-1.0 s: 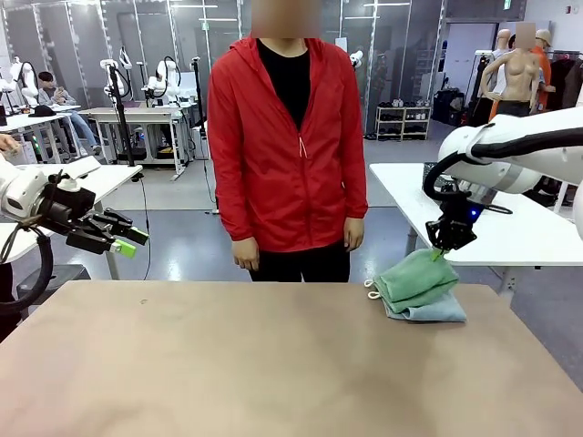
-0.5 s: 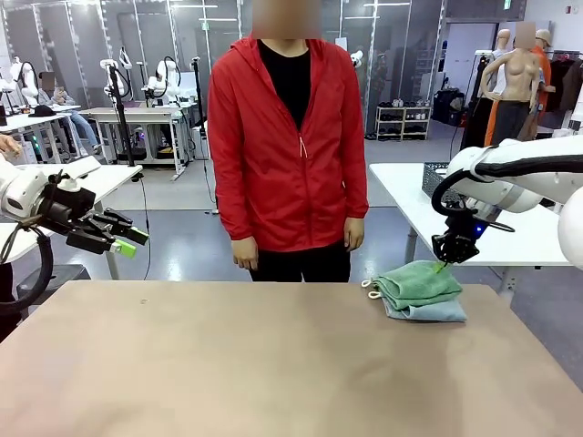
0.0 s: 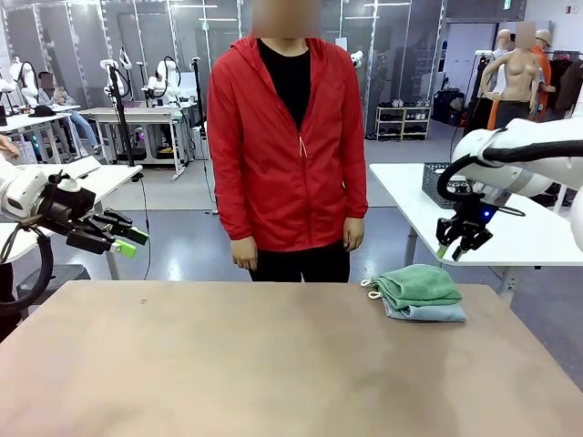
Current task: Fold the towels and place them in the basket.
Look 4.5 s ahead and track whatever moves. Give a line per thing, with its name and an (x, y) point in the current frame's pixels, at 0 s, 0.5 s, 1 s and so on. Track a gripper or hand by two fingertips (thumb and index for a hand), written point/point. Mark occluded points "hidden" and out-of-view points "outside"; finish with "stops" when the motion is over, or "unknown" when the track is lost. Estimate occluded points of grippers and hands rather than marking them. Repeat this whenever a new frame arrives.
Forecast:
green towel: (417, 286) (417, 286) (417, 286) (417, 286) (417, 286) (420, 273) (436, 207) (451, 141) (457, 178) (457, 179)
light blue towel: (424, 306) (424, 306) (424, 306) (424, 306) (424, 306) (427, 292) (441, 224) (456, 156) (458, 189) (458, 189)
hand on the left: (256, 266)/(252, 270) (255, 267)/(251, 270) (253, 268)/(250, 271) (252, 269)/(249, 272) (280, 268)/(276, 272) (304, 262)/(301, 268) (324, 266)/(327, 271) (343, 270)/(353, 273) (363, 250)/(373, 253) (355, 256)/(367, 259)
hand on the right: (345, 246)/(348, 251) (345, 247)/(348, 252) (344, 248)/(347, 253) (348, 251)/(352, 257) (378, 260)/(384, 268) (440, 249)/(458, 261) (441, 194)/(455, 197) (443, 139)/(453, 133) (458, 172)/(469, 169) (442, 149)/(445, 148)
robot's right gripper: (454, 261)/(438, 257) (493, 223)/(472, 219) (533, 204)/(509, 202) (525, 213)/(502, 213) stops

